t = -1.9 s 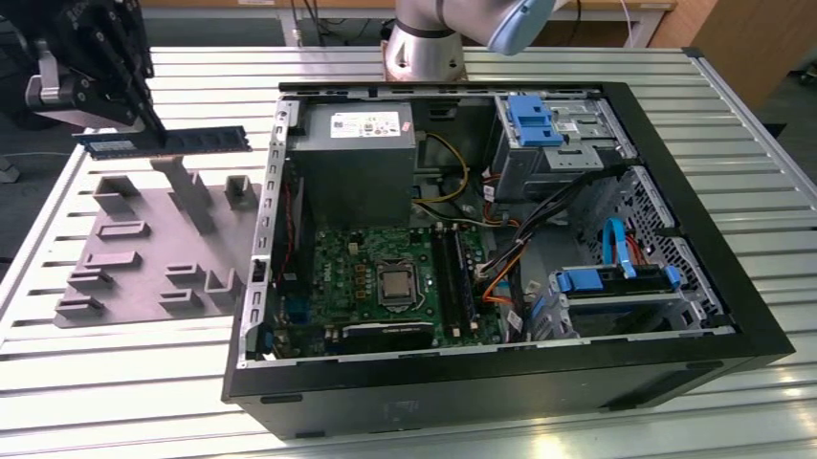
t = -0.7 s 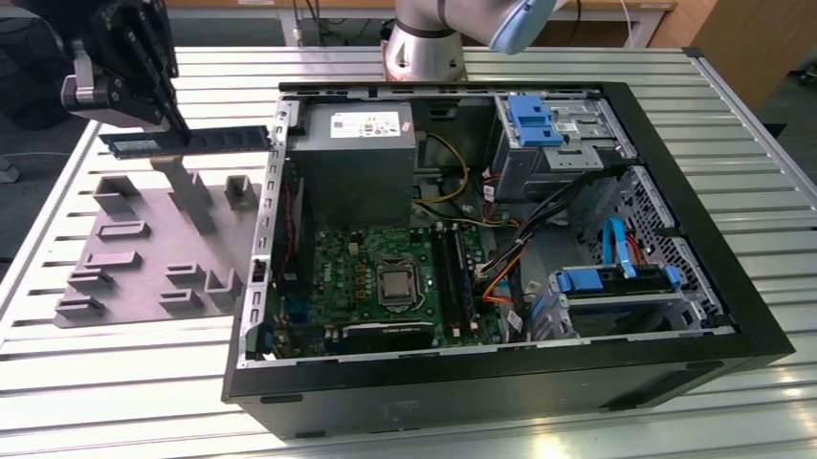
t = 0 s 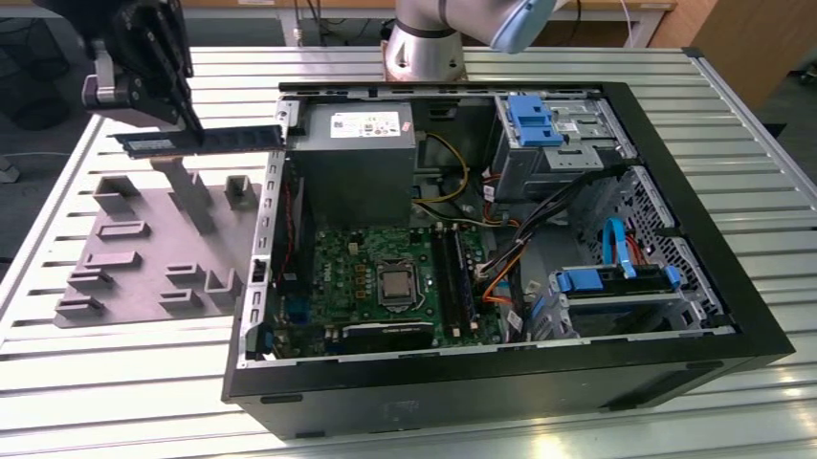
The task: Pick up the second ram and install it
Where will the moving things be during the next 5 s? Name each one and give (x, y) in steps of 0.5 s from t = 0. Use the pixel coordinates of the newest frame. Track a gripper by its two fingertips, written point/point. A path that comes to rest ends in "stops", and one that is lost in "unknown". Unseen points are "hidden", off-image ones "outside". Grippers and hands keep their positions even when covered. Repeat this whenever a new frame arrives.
blue RAM stick: (199, 142) (210, 141) (222, 140) (235, 140) (247, 139) (261, 139) (278, 139) (295, 138) (312, 138) (327, 137) (341, 137)
black two-finger gripper: (192, 142)/(197, 134) (202, 141)/(208, 133) (214, 140)/(219, 133) (226, 140)/(231, 133) (239, 139)/(243, 132) (253, 139)/(257, 131) (269, 139)/(273, 131) (286, 138)/(290, 131) (303, 138)/(307, 130) (318, 137)/(321, 129) (333, 137)/(335, 129)

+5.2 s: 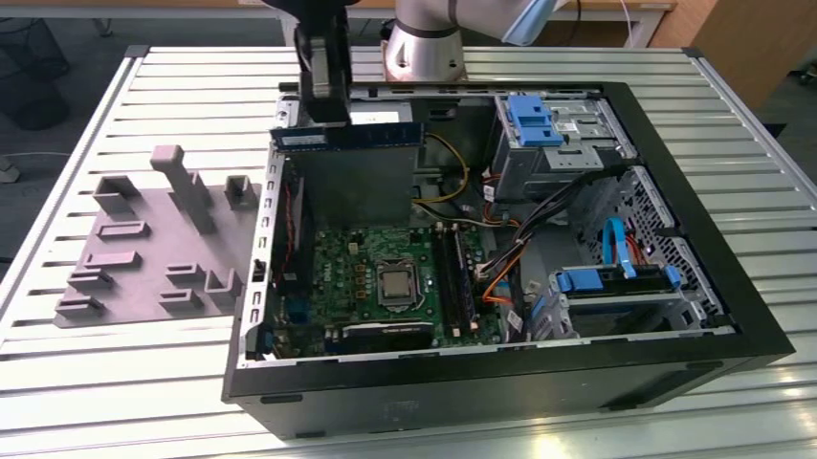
blue RAM stick: (347, 136) (361, 136) (378, 136) (394, 135) (409, 135) (425, 135) (440, 135) (456, 134) (472, 134) (488, 134) (491, 134)
black two-finger gripper: (340, 136)/(341, 129) (353, 136)/(355, 129) (369, 136)/(371, 129) (386, 136)/(386, 129) (401, 136)/(402, 129) (417, 136)/(417, 129) (433, 136)/(432, 129) (450, 136)/(448, 128) (467, 135)/(464, 128) (483, 135)/(480, 128) (486, 135)/(483, 128)

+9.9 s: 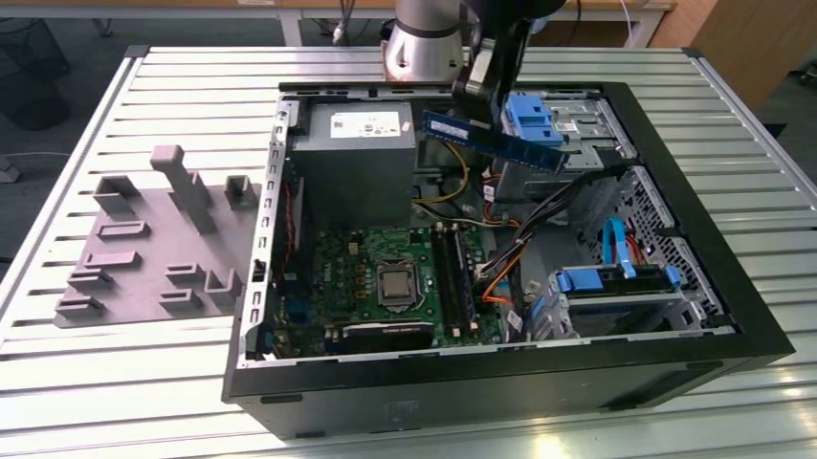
blue RAM stick: (494, 143) (494, 144) (493, 145) (493, 147) (492, 149) (491, 151) (490, 153) (489, 154) (486, 157) (484, 159) (482, 162)

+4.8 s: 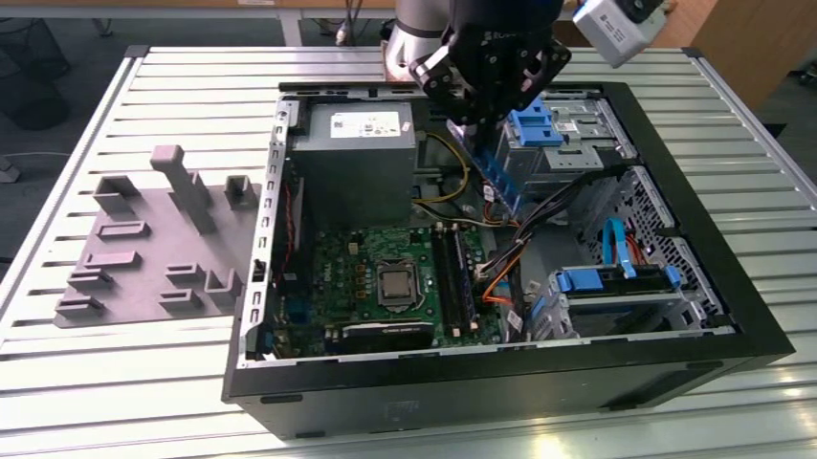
blue RAM stick: (483, 161) (481, 163) (480, 165) (478, 167) (477, 170) (477, 173) (476, 176) (475, 182) (474, 188) (474, 193) (473, 197)
black two-finger gripper: (476, 150)/(485, 148) (475, 152)/(484, 150) (474, 153)/(483, 152) (473, 155)/(482, 154) (472, 157)/(481, 156) (471, 159)/(480, 159) (471, 162)/(480, 162) (469, 168)/(478, 168) (468, 174)/(477, 174) (467, 179)/(476, 179) (466, 183)/(475, 183)

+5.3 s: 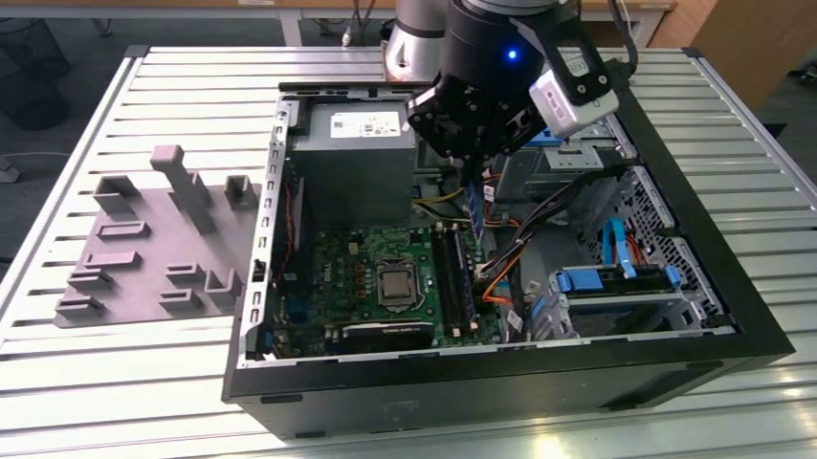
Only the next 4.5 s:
blue RAM stick: (472, 200) (470, 208) (468, 215) (467, 219) (467, 219) (467, 219) (467, 222) (466, 224) (465, 227) (463, 235)
black two-finger gripper: (466, 186)/(475, 186) (464, 193)/(473, 193) (463, 200)/(472, 200) (462, 204)/(471, 204) (462, 204)/(471, 204) (462, 204)/(471, 204) (462, 206)/(471, 206) (461, 209)/(470, 209) (460, 212)/(469, 212) (458, 218)/(467, 218)

